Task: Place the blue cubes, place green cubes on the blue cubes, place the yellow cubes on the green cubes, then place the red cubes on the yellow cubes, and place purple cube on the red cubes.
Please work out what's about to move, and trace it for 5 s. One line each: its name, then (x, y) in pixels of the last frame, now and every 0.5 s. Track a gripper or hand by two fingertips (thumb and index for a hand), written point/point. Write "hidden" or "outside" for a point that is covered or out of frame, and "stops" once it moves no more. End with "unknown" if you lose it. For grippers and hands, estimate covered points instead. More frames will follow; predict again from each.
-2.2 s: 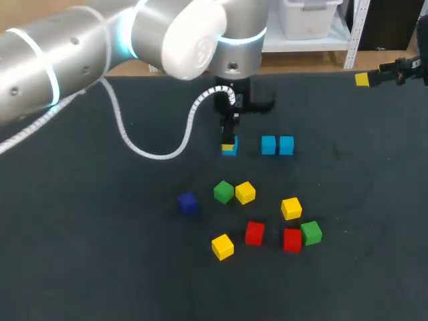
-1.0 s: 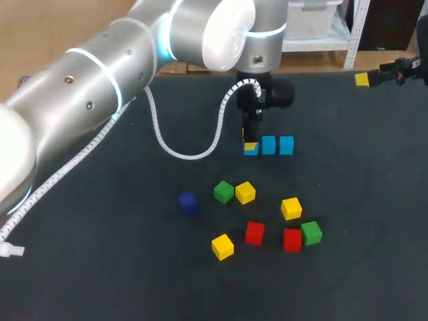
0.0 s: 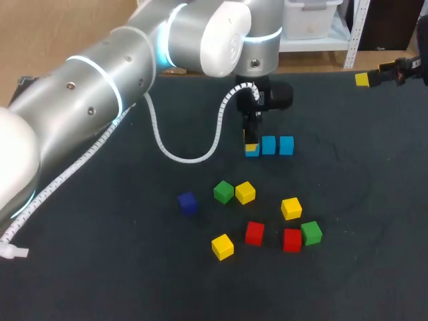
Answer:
robot's left gripper: (250, 140)/(251, 148) (249, 139)/(250, 147) (250, 139)/(252, 147) (248, 133)/(251, 156) (249, 130)/(254, 154) (246, 138)/(249, 162) (245, 138)/(247, 163) (245, 134)/(251, 158) (246, 132)/(253, 156) (245, 138)/(248, 151) (247, 141)/(248, 150)

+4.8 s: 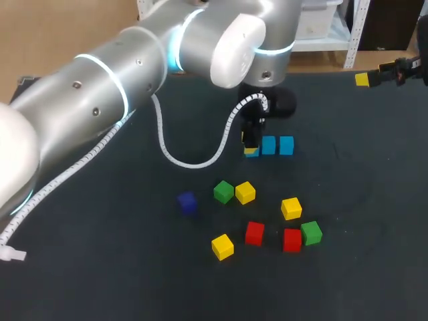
robot's left gripper: (247, 142)/(249, 151) (246, 139)/(247, 148) (246, 138)/(247, 147) (248, 139)/(248, 147) (249, 139)/(249, 148) (248, 131)/(249, 156) (236, 129)/(241, 154) (218, 150)/(229, 176) (216, 161)/(228, 191) (214, 170)/(227, 200) (214, 170)/(225, 198)

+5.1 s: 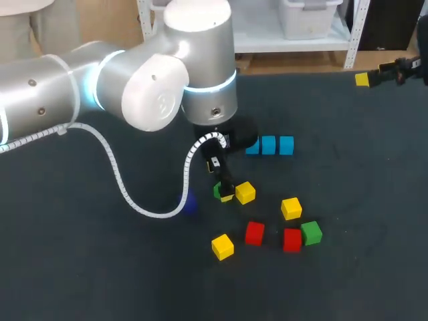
green cube: (223, 191) (221, 183) (219, 170) (232, 145) (225, 146) (215, 157) (211, 162) (211, 161) (215, 155) (224, 141) (241, 128)
human hand on the left: outside outside (22, 24)/(19, 35) (54, 10)/(48, 22) outside outside outside outside outside outside outside
robot's left gripper: (214, 170)/(225, 198) (218, 175)/(224, 190) (214, 167)/(216, 180) (233, 141)/(229, 153) (221, 145)/(219, 157) (211, 156)/(211, 168) (203, 152)/(209, 177) (202, 151)/(211, 175) (207, 155)/(210, 165) (215, 137)/(214, 148) (238, 123)/(237, 133)

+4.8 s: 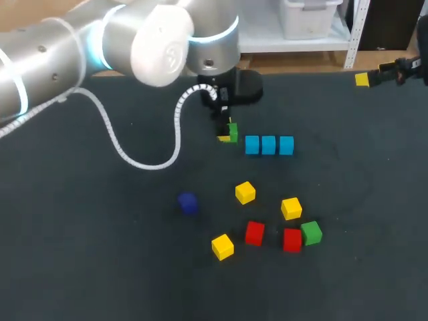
green cube: (230, 133) (251, 127) (259, 131) (261, 134) stops
robot's left gripper: (227, 127)/(226, 137) (249, 118)/(248, 127) (257, 126)/(256, 135) (258, 130)/(257, 139) (258, 130)/(257, 138) (259, 130)/(257, 139) (258, 129)/(257, 138) (256, 130)/(255, 138) (255, 129)/(254, 139) (255, 122)/(252, 146) (254, 121)/(252, 145)

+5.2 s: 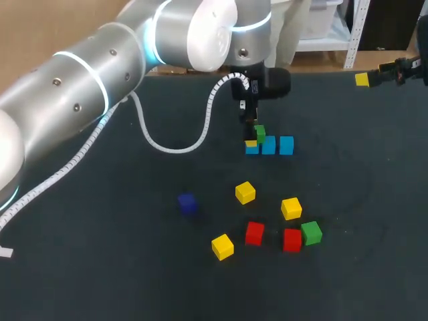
human hand on the right: outside outside outside (312, 11)/(315, 16) (313, 22)/(317, 30) (292, 27)/(301, 45) (291, 28)/(298, 49) (302, 25)/(308, 45) (285, 35)/(292, 46) (190, 32)/(198, 42) outside
robot's left gripper: (254, 119)/(252, 144) (254, 120)/(253, 145) (253, 117)/(253, 143) (252, 116)/(252, 143) (252, 119)/(252, 141) (252, 116)/(252, 143) (245, 104)/(246, 133) (198, 114)/(205, 145) (162, 141)/(175, 177) (143, 126)/(157, 167) (148, 117)/(159, 157)

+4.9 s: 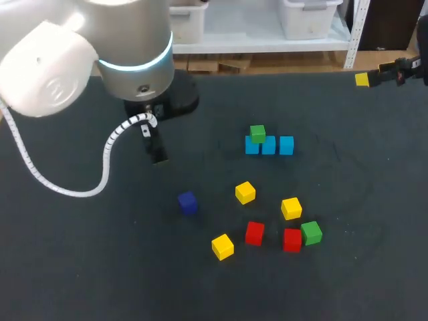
robot's left gripper: (147, 118)/(158, 157) (143, 98)/(162, 136) (132, 82)/(163, 113) (139, 79)/(170, 111) stops
robot's right gripper: (358, 81)/(380, 71) (358, 81)/(380, 71) (358, 81)/(380, 71) (358, 81)/(380, 71) (358, 81)/(380, 71) (348, 104)/(367, 89) (340, 166)/(352, 138) (334, 218)/(330, 179) (321, 238)/(308, 201) (323, 250)/(308, 211) (317, 246)/(310, 227)

